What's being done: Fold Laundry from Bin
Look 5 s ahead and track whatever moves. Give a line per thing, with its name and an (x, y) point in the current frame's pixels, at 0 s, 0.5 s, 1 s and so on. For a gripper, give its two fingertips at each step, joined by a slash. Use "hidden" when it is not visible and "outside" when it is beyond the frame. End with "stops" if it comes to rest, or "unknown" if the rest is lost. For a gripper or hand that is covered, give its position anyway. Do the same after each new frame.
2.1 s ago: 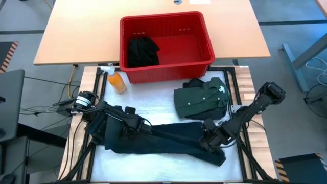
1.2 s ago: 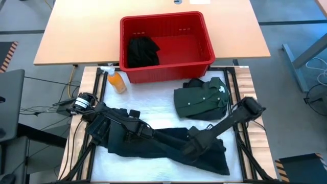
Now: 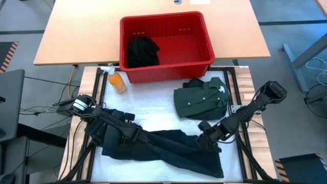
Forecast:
robot's right gripper: (199, 140)/(200, 139) (218, 130)/(218, 130) (220, 128)/(223, 126) (211, 147)/(217, 143) (217, 144)/(221, 143) (215, 139)/(215, 138) (227, 150)/(228, 150) (216, 140)/(216, 140) (225, 154)/(225, 154) (224, 161)/(226, 159) (215, 161)/(222, 158)

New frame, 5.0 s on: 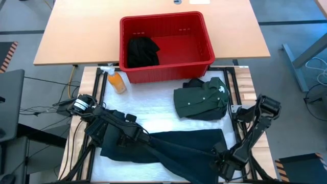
dark blue jeans: (158, 147) (159, 147) (160, 144) (160, 141) (160, 141) (160, 141) (160, 142) (162, 142) (167, 141) (174, 141) (181, 141)
robot's left gripper: (125, 131)/(125, 131) (125, 131)/(125, 131) (130, 127)/(129, 128) (130, 128)/(130, 128) (130, 128)/(130, 129) (130, 129)/(130, 129) (129, 130)/(129, 131) (131, 125)/(131, 127) (149, 123)/(149, 127) (160, 139)/(159, 143) (185, 149)/(185, 152)
robot's right gripper: (215, 161)/(222, 158) (216, 162)/(217, 162) (227, 137)/(227, 137) (228, 127)/(232, 125) (221, 131)/(228, 126) (226, 136)/(234, 133) (221, 139)/(228, 137) (220, 140)/(221, 140) (235, 135)/(235, 134) (234, 136)/(235, 136) (245, 135)/(245, 134)

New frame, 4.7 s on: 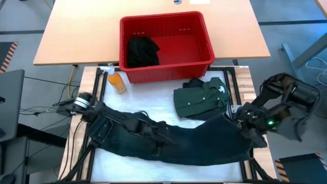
dark blue jeans: (176, 141) (185, 141) (193, 142) (194, 142) (189, 140) (175, 140) (169, 143) (167, 145) stops
robot's left gripper: (169, 142)/(169, 145) (199, 156)/(198, 160) (188, 150)/(186, 154) (205, 153)/(204, 156) (189, 137)/(188, 141) (147, 102)/(147, 106) (119, 80)/(121, 84) (116, 77)/(118, 82) (138, 122)/(137, 127) (150, 142)/(149, 146) (122, 143)/(122, 147)
robot's right gripper: (237, 136)/(237, 136) (248, 132)/(247, 131) (252, 133)/(251, 132) (242, 127)/(241, 126) (232, 123)/(232, 122) (194, 127)/(194, 125) (143, 132)/(144, 131) (144, 131)/(147, 126) (192, 135)/(196, 129) (187, 146)/(190, 141) (189, 149)/(191, 144)

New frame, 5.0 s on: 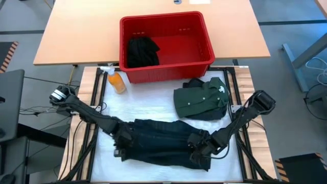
robot's left gripper: (122, 143)/(122, 147) (120, 128)/(120, 131) (142, 131)/(142, 135) (174, 133)/(173, 136) (192, 137)/(191, 143) (195, 134)/(195, 141) (193, 138)/(193, 138) (194, 128)/(194, 128) (191, 130)/(191, 130) (189, 128)/(189, 128) (188, 129)/(188, 129)
robot's right gripper: (189, 149)/(191, 144) (189, 146)/(192, 140) (202, 160)/(204, 153) (204, 161)/(204, 160) (202, 159)/(203, 158) (202, 160)/(202, 159) (201, 158)/(201, 158) (206, 163)/(206, 163) (210, 166)/(210, 164) (213, 171)/(215, 164) (210, 155)/(213, 149)

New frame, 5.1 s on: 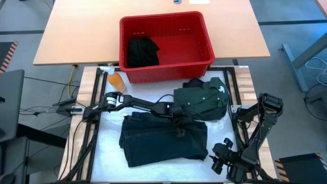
dark blue jeans: (163, 139) (163, 139) (163, 139) (162, 137) (161, 135) (161, 135) (161, 135) (161, 135) (160, 135) (160, 133) (160, 132)
robot's left gripper: (188, 129)/(188, 129) (187, 129)/(187, 129) (187, 126)/(187, 126) (187, 125)/(187, 125) (186, 124)/(186, 125) (167, 124)/(166, 129) (134, 125)/(135, 130) (130, 126)/(132, 132) (133, 132)/(133, 132) (130, 116)/(130, 116) (130, 105)/(130, 105)
robot's right gripper: (209, 155)/(212, 149) (204, 152)/(206, 150) (207, 165)/(207, 165) (203, 176)/(204, 175) (207, 181)/(209, 178) (204, 141)/(206, 138) (197, 132)/(198, 129) (190, 131)/(191, 128) (189, 129)/(191, 126) (189, 129)/(191, 126) (190, 150)/(191, 147)

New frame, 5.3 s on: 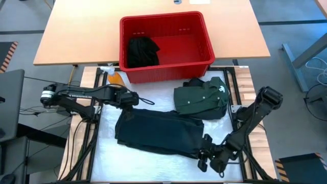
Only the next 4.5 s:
robot's left gripper: (131, 105)/(132, 107) (138, 134)/(137, 139) (128, 128)/(128, 132) (125, 129)/(124, 133) (125, 130)/(125, 135) (125, 131)/(125, 135) (122, 131)/(122, 135) (124, 128)/(125, 133) (162, 121)/(162, 126) (195, 121)/(195, 126)
robot's right gripper: (191, 154)/(192, 151) (198, 151)/(199, 148) (194, 155)/(196, 152) (193, 157)/(194, 155) (194, 143)/(198, 141) (193, 134)/(194, 134) (201, 122)/(201, 122) (201, 126)/(202, 125) (201, 145)/(207, 142) (197, 155)/(202, 152)

